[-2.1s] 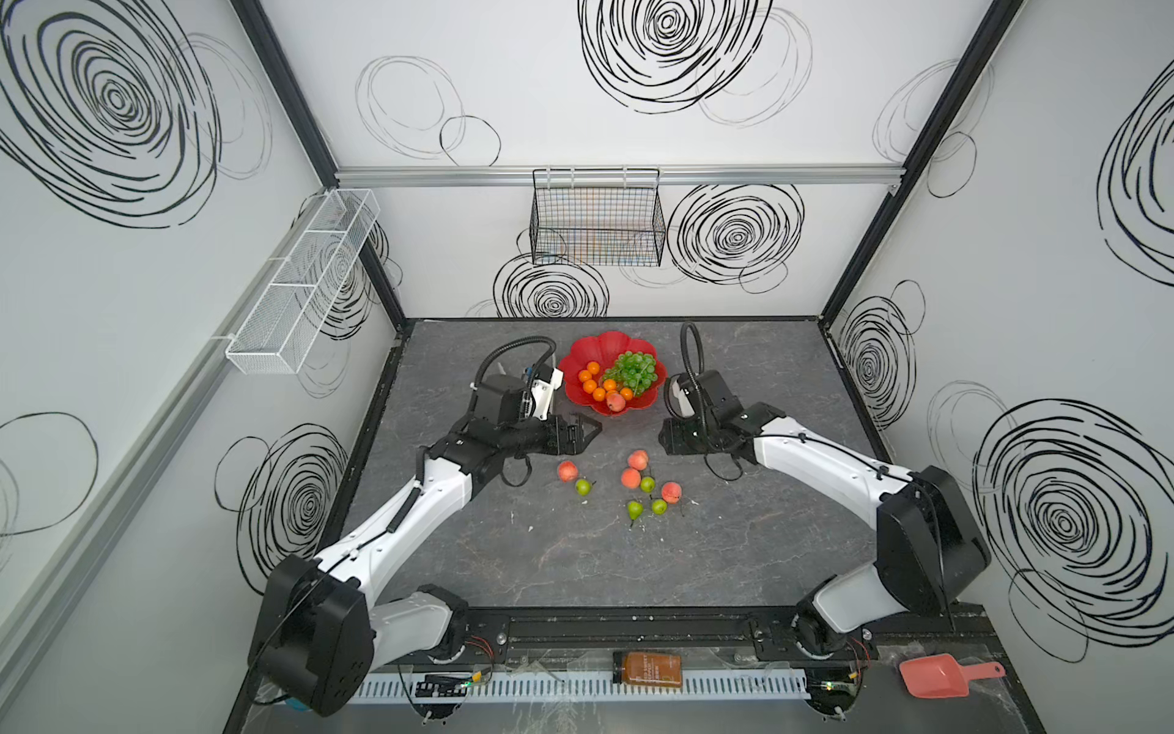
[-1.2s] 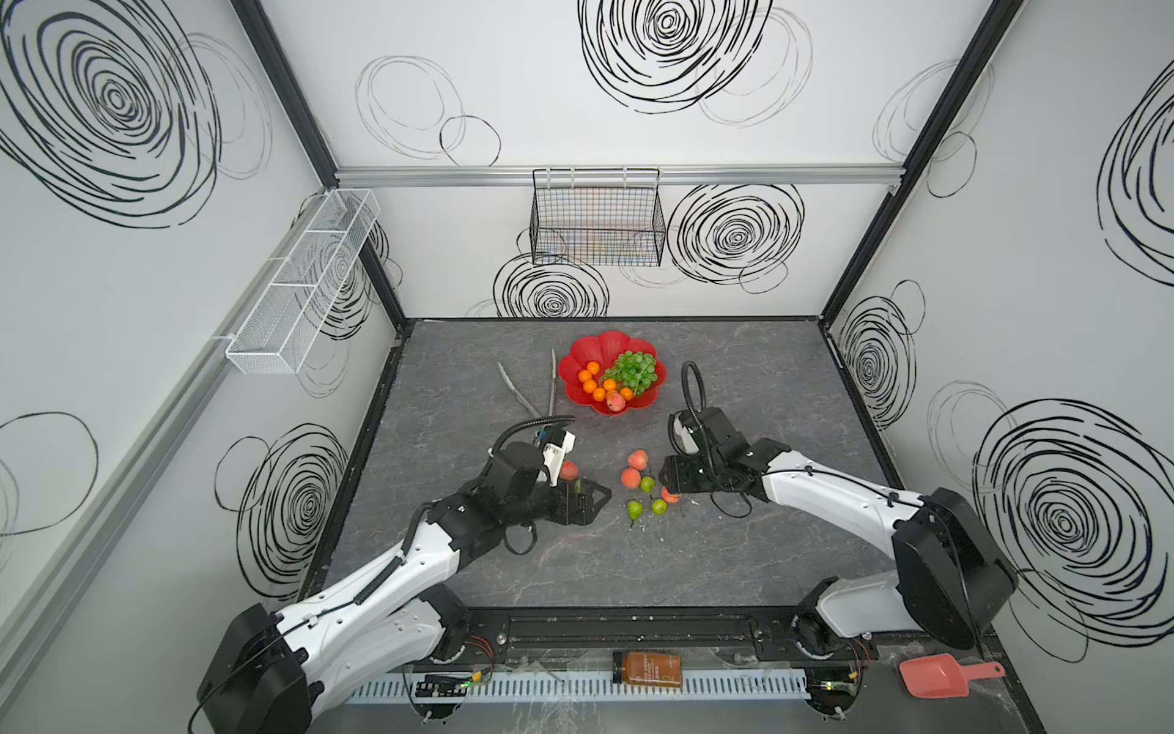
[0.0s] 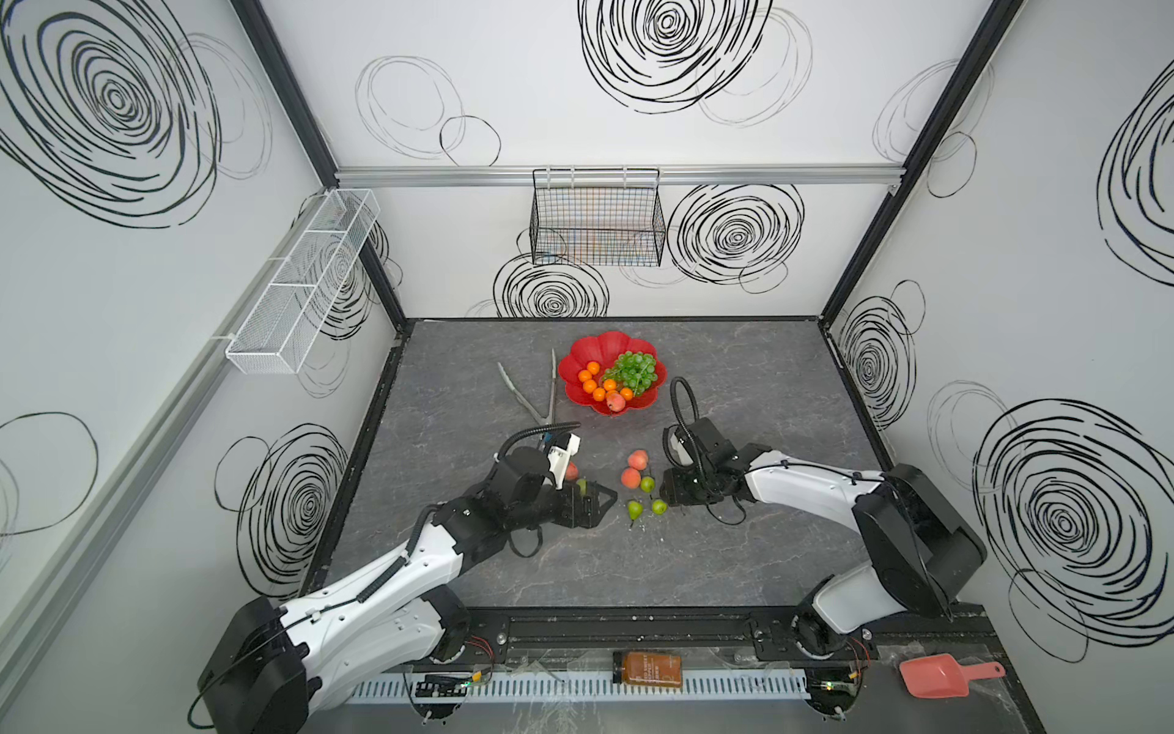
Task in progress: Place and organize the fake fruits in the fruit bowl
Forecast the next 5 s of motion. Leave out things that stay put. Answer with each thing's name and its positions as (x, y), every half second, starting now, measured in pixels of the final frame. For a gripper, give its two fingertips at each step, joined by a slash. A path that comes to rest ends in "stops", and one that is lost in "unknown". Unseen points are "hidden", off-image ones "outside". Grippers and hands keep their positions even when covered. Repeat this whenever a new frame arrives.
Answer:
robot's left gripper: (583, 490)/(617, 496) (583, 490)/(617, 497) (581, 482)/(615, 486) (573, 443)/(605, 442) (567, 407)/(599, 403) (557, 399)/(588, 392) (550, 398)/(581, 390) (542, 395)/(574, 387) (525, 417)/(559, 408) (529, 463)/(565, 455) (560, 481)/(596, 479)
robot's right gripper: (659, 496)/(679, 495) (659, 496)/(678, 496) (666, 482)/(684, 482) (658, 442)/(676, 443) (638, 404)/(655, 404) (623, 393)/(640, 393) (624, 396)/(643, 396) (626, 389)/(650, 389) (637, 383)/(663, 383) (631, 435)/(656, 432) (628, 457)/(652, 453)

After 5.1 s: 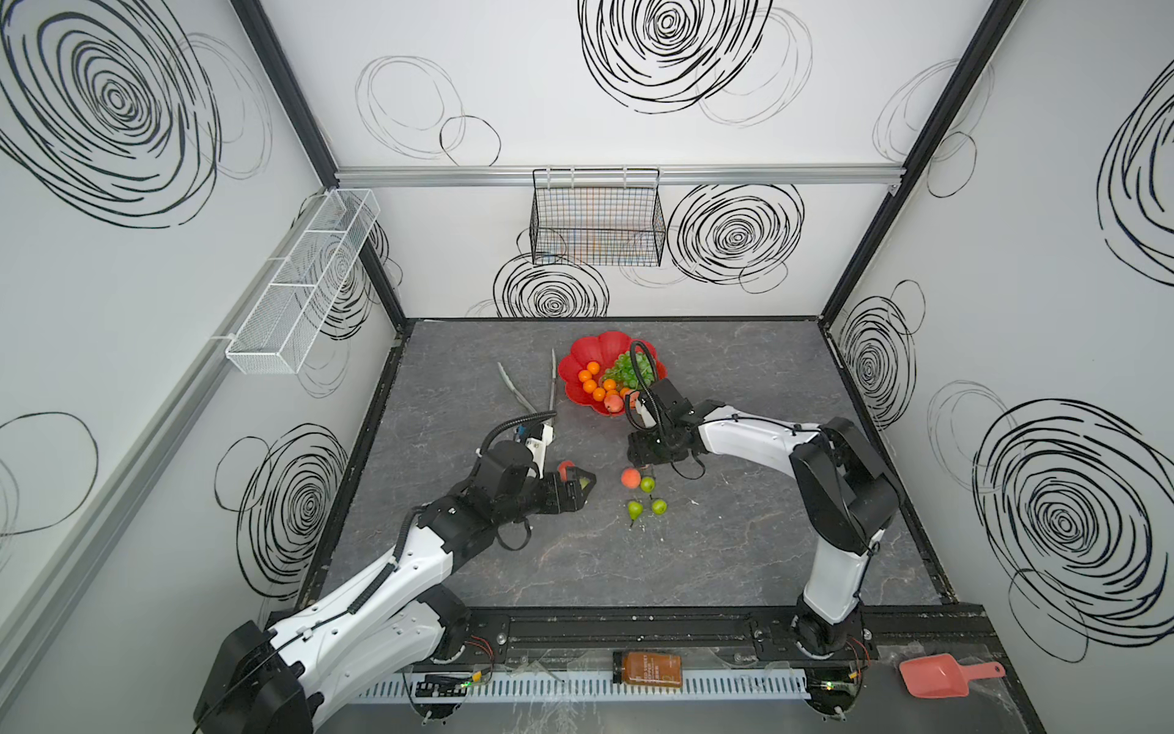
robot's left gripper: (560, 480)/(595, 478) (559, 480)/(594, 478) (558, 482)/(593, 479) (554, 477)/(589, 474) (542, 448)/(576, 442) (544, 432)/(578, 426) (559, 438)/(593, 436) (561, 440)/(596, 439) (561, 440)/(596, 439) (561, 440)/(596, 439) (554, 434)/(587, 431)
robot's right gripper: (627, 459)/(651, 455) (627, 460)/(649, 457) (628, 461)/(649, 457) (632, 449)/(652, 446) (633, 422)/(653, 420) (628, 407)/(649, 405) (632, 446)/(655, 443) (627, 456)/(650, 452) (629, 458)/(649, 455) (631, 458)/(650, 455) (634, 447)/(652, 444)

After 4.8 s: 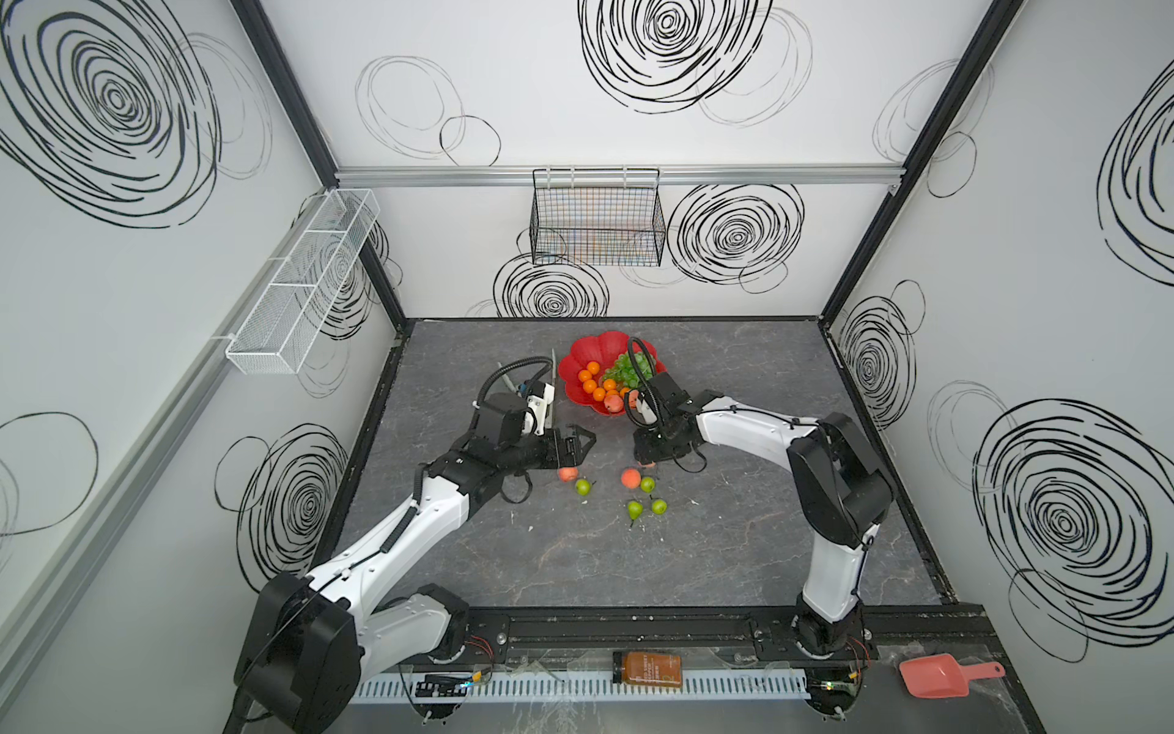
pink-red peach: (644, 457) hidden hidden hidden hidden (605, 400) stops
robot's left gripper: (560, 439)/(594, 438) (552, 421)/(586, 416) (555, 410)/(588, 404) (557, 408)/(589, 402) (556, 408)/(589, 402) (557, 409)/(589, 403) (556, 408)/(588, 402) (561, 439)/(594, 437) (564, 488)/(597, 485) stops
robot's right gripper: (634, 458)/(652, 455) (626, 417)/(644, 415) (616, 396)/(633, 393) (619, 400)/(635, 395) (615, 401)/(632, 395) (608, 399)/(627, 392) (608, 394)/(630, 386) (627, 412)/(649, 405) (621, 470)/(643, 461) (617, 483)/(637, 473) (618, 488)/(636, 479)

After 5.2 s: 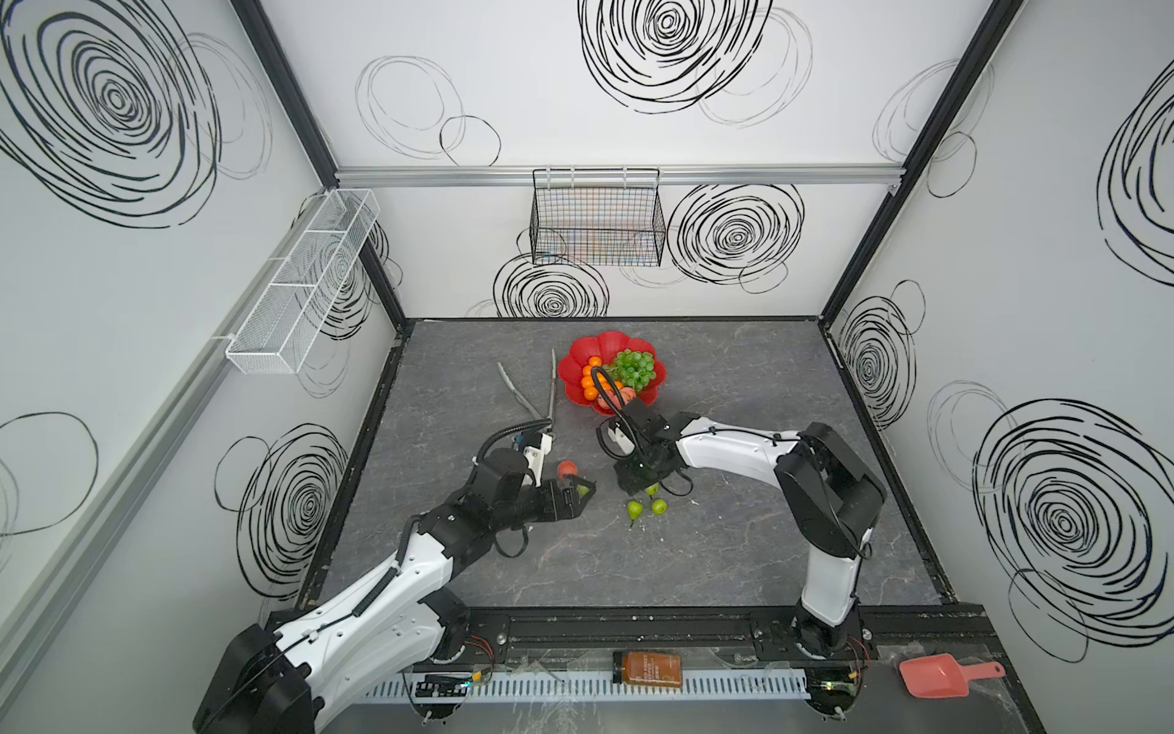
robot's left gripper: (562, 491)/(595, 488) (562, 489)/(595, 486) (570, 464)/(604, 460) (579, 435)/(610, 428) (578, 429)/(609, 422) (578, 430)/(609, 423) (575, 430)/(606, 424) (539, 441)/(572, 434) (507, 466)/(540, 452) (481, 472)/(511, 450) (482, 473)/(511, 451)
robot's right gripper: (619, 488)/(635, 479) (617, 479)/(633, 472) (646, 441)/(662, 438) (643, 397)/(658, 396) (633, 384)/(648, 383) (631, 389)/(649, 388) (632, 388)/(651, 386) (631, 398)/(651, 395) (589, 447)/(609, 440) (561, 468)/(580, 458) (555, 480)/(574, 470)

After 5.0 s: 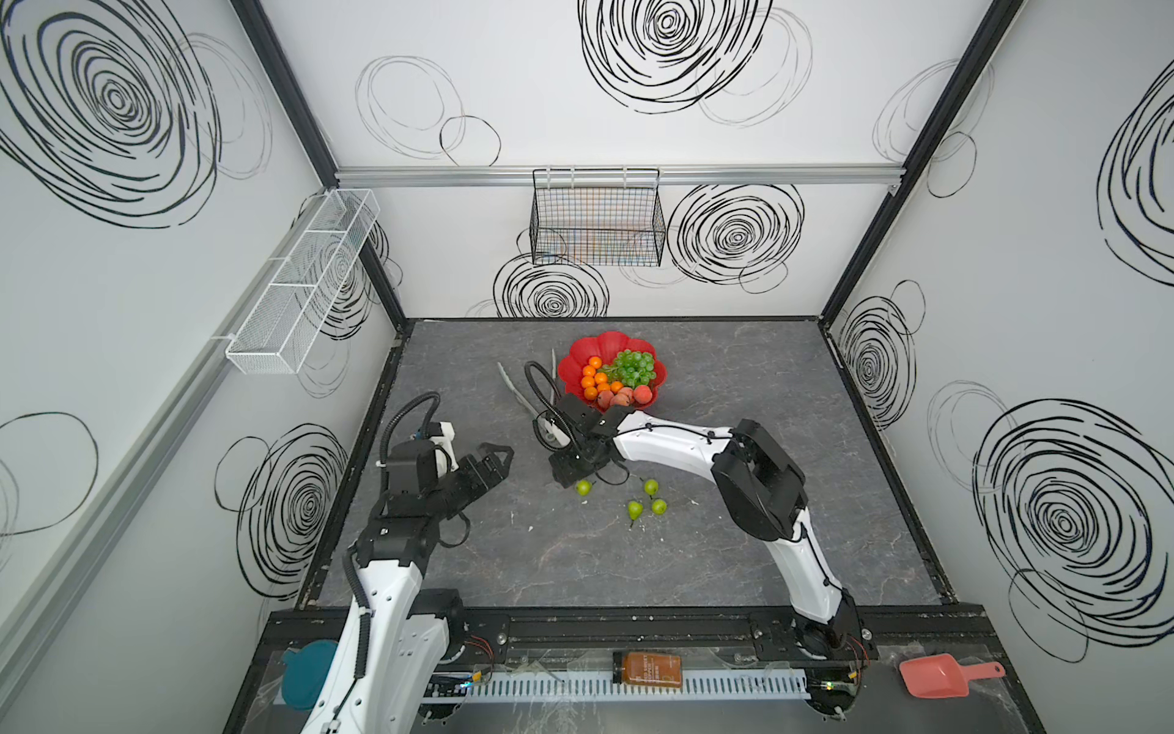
robot's left gripper: (482, 473)/(511, 451) (483, 473)/(512, 451) (485, 473)/(514, 451) (509, 473)/(540, 458) (535, 472)/(568, 461) (533, 445)/(565, 431) (533, 420)/(563, 406) (535, 416)/(565, 402) (534, 415)/(564, 401) (533, 416)/(564, 403) (538, 436)/(571, 429)
robot's right gripper: (555, 480)/(574, 470) (555, 477)/(573, 468) (557, 477)/(573, 468) (575, 462)/(590, 456) (604, 437)/(620, 434) (601, 406)/(616, 402) (592, 387)/(608, 384) (585, 389)/(600, 385) (583, 391)/(599, 387) (584, 389)/(601, 385) (613, 400)/(632, 396)

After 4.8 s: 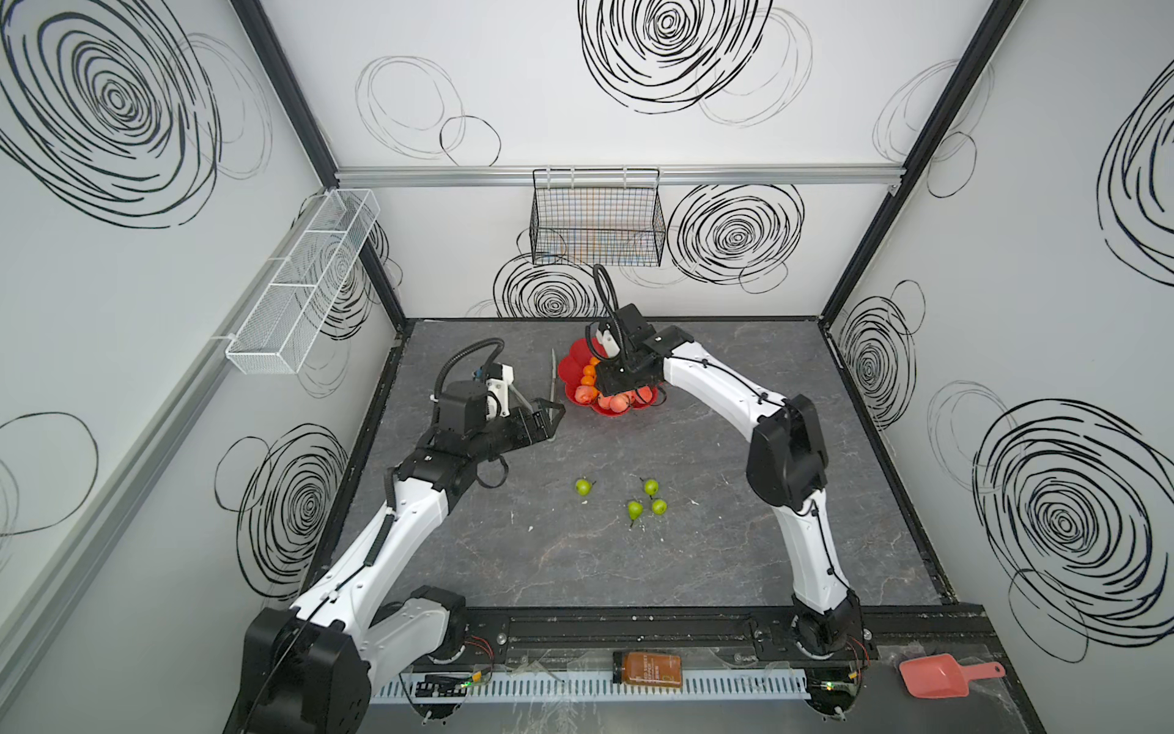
robot's left gripper: (533, 420)/(564, 410) (551, 468)/(585, 465) (573, 491)/(608, 491) (575, 491)/(609, 490) (574, 491)/(609, 490) (571, 488)/(606, 486) (547, 455)/(580, 446) (538, 419)/(569, 406) (528, 397)/(557, 382) stops
robot's right gripper: (595, 388)/(613, 383) (636, 446)/(655, 442) (643, 476)/(662, 473) (638, 491)/(657, 486) (640, 492)/(656, 488) (641, 491)/(655, 487) (634, 449)/(648, 446) (608, 389)/(620, 387) (588, 368)/(599, 367) (571, 371)/(582, 370) (566, 372)/(578, 372)

